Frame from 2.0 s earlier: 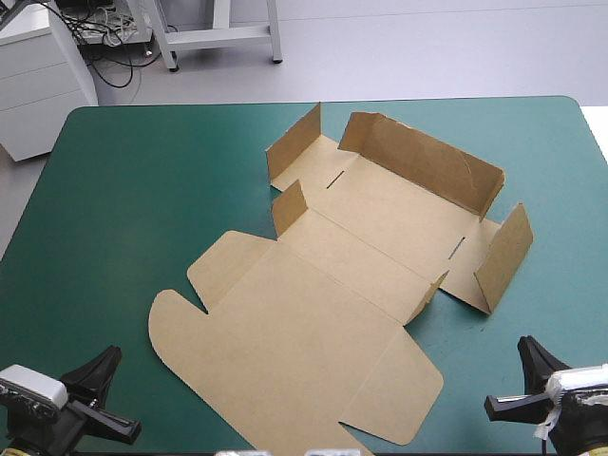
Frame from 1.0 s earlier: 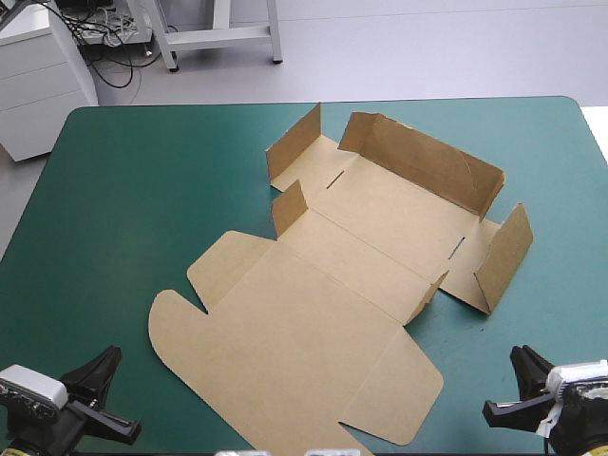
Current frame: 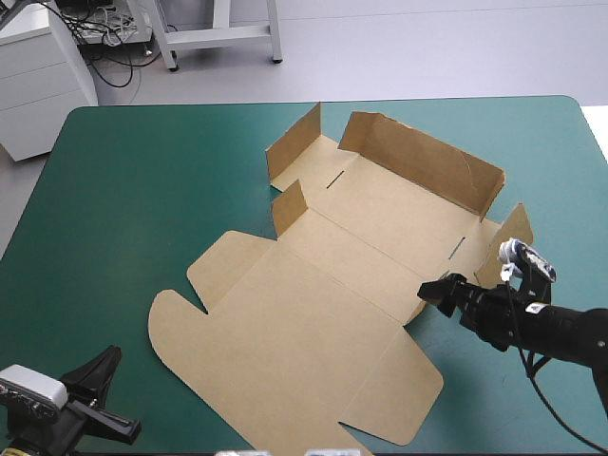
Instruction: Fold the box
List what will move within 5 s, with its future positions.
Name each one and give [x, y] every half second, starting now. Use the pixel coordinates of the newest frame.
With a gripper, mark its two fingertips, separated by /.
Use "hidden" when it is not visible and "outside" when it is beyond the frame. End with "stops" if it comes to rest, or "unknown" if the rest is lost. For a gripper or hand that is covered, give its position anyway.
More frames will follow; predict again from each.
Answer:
brown cardboard box: [340, 284] [340, 284] [329, 275] [337, 267] [346, 260] [338, 256] [328, 254] [322, 280] [321, 294] [326, 320] [326, 320]
left gripper: [113, 348]/[120, 351] [113, 348]/[120, 351] [113, 348]/[120, 351] [114, 345]/[121, 348] [115, 341]/[121, 345] [113, 330]/[120, 334] [111, 316]/[117, 321] [113, 312]/[119, 316] [115, 307]/[120, 312] [114, 304]/[120, 308] [115, 297]/[121, 302]
right gripper: [420, 291]/[447, 312] [407, 280]/[441, 311] [422, 291]/[427, 295] [436, 264]/[441, 268] [449, 238]/[454, 240] [423, 201]/[428, 200] [390, 162]/[394, 159] [336, 176]/[337, 171] [324, 185]/[324, 180] [324, 198]/[329, 186] [352, 167]/[357, 158]

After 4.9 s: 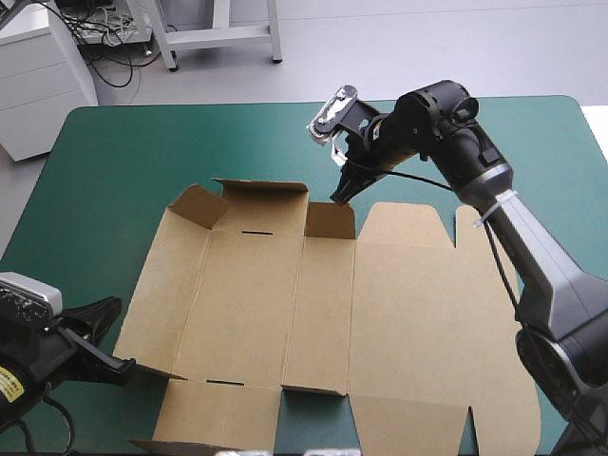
left gripper: [115, 297]/[121, 302] [115, 295]/[121, 299] [140, 281]/[146, 286] [166, 268]/[171, 273] [151, 242]/[154, 248] [92, 232]/[94, 238] [91, 242]/[80, 255] [138, 286]/[96, 307] [155, 318]/[114, 332] [170, 323]/[131, 330] [175, 323]/[147, 327]
right gripper: [342, 171]/[347, 162] [441, 132]/[445, 125] [471, 189]/[475, 183] [500, 247]/[504, 243] [548, 289]/[553, 285] [561, 292]/[567, 288] [562, 292]/[568, 288] [562, 292]/[567, 288] [559, 294]/[565, 290] stops

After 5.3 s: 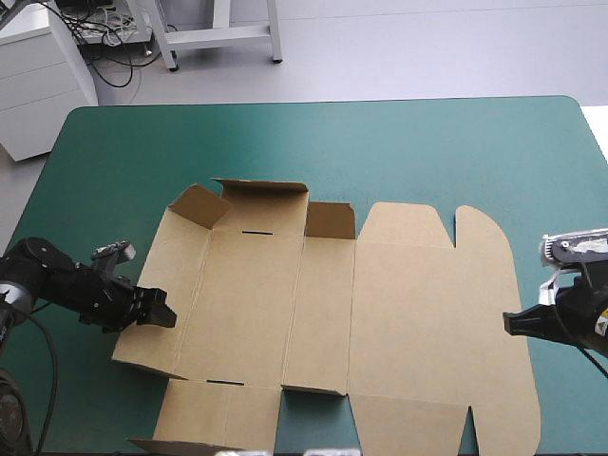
brown cardboard box: [326, 320] [328, 318] [328, 299] [344, 250] [346, 246] [347, 271] [355, 297] [347, 307] [338, 317] [335, 321] [335, 321]
left gripper: [175, 322]/[155, 324] [176, 323]/[165, 325] [179, 295]/[173, 298] [194, 214]/[190, 217] [203, 170]/[201, 174] [234, 170]/[233, 175] [279, 181]/[279, 187] [281, 198]/[281, 203] [283, 214]/[283, 220] [283, 220]/[283, 226] [283, 220]/[283, 226]
right gripper: [557, 294]/[562, 291] [557, 294]/[562, 291] [556, 293]/[562, 289] [552, 276]/[558, 272] [552, 262]/[559, 259] [553, 257]/[560, 254] [553, 255]/[559, 251] [550, 255]/[556, 251] [546, 255]/[553, 252] [527, 208]/[533, 204] [500, 156]/[505, 150]

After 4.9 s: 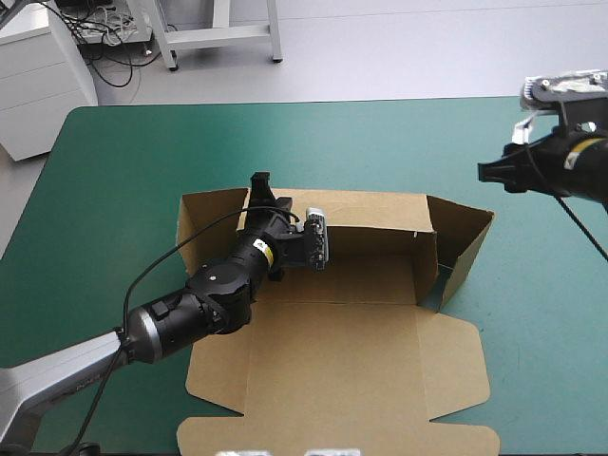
right gripper: [504, 152]/[510, 146] [486, 166]/[491, 161] [467, 180]/[472, 176] [459, 202]/[463, 198] [461, 234]/[465, 230] [444, 252]/[447, 248] [427, 256]/[430, 252] [414, 276]/[415, 270] [400, 292]/[398, 284] [427, 259]/[421, 242] [460, 216]/[454, 195]

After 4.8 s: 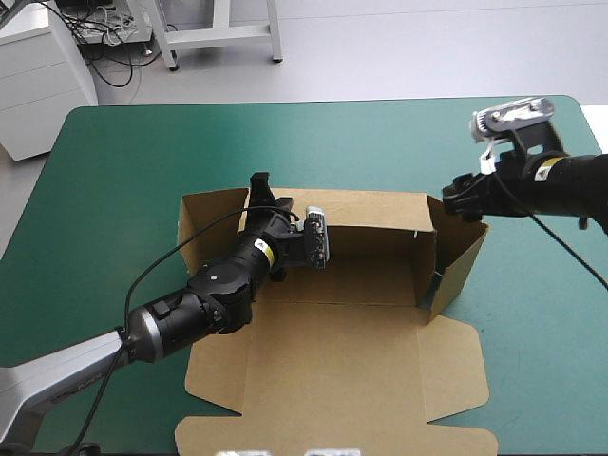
brown cardboard box: [334, 321] [334, 321] [332, 321] [330, 322] [330, 322] [329, 322] [329, 323] [330, 322] [332, 317] [337, 306] [342, 301]
left gripper: [283, 220]/[283, 226] [283, 220]/[283, 226] [283, 220]/[283, 226] [283, 220]/[283, 226] [283, 220]/[283, 226] [283, 221]/[283, 227] [285, 223]/[285, 229] [286, 224]/[286, 230] [291, 213]/[296, 245] [301, 221]/[306, 252] [287, 214]/[291, 227]
right gripper: [465, 219]/[456, 193] [453, 213]/[452, 198] [441, 225]/[451, 225] [431, 258]/[451, 270] [419, 270]/[442, 287] [404, 268]/[433, 286] [397, 262]/[428, 281] [410, 251]/[432, 267] [416, 237]/[428, 245] [421, 220]/[429, 224] [427, 208]/[435, 210]

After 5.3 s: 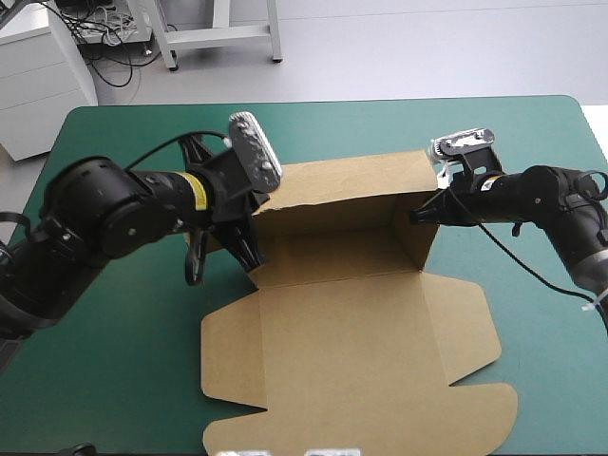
brown cardboard box: [343, 304] [349, 315] [351, 307] [352, 306] [357, 305] [355, 303] [355, 303] [355, 303] [360, 306] [372, 291] [386, 257]
left gripper: [263, 193]/[268, 199] [137, 157]/[141, 163] [136, 176]/[140, 182] [139, 176]/[143, 182] [140, 172]/[144, 178] [138, 169]/[142, 175] [138, 169]/[142, 175] [138, 169]/[142, 175] [138, 169]/[142, 175] [124, 170]/[128, 176] [100, 172]/[104, 178]
right gripper: [429, 205]/[437, 207] [437, 213]/[445, 215] [444, 208]/[451, 210] [427, 205]/[435, 206] [408, 193]/[416, 193] [404, 181]/[412, 181] [402, 191]/[423, 189] [402, 205]/[431, 201] [409, 207]/[423, 204] [430, 190]/[438, 188] [460, 158]/[468, 158]

